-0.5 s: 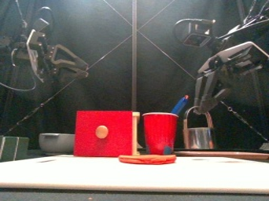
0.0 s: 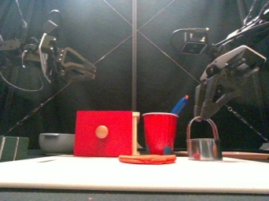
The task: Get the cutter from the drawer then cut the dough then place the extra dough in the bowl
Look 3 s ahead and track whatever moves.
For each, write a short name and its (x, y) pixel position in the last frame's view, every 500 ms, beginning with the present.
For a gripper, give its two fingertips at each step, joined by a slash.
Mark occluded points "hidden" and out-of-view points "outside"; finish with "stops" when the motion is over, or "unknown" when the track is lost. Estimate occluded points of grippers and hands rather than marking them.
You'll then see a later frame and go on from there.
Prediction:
robot's left gripper: (89, 76)/(90, 66) (94, 77)/(98, 68) (107, 97)/(114, 93) (117, 120)/(121, 120) (116, 123)/(119, 123) (115, 126)/(119, 126) (116, 126)/(119, 127)
robot's right gripper: (204, 108)/(194, 113) (191, 96)/(182, 102) (159, 78)/(155, 85) (139, 90)/(139, 90) (109, 122)/(109, 122) (101, 119)/(101, 119) (108, 126)/(108, 125)

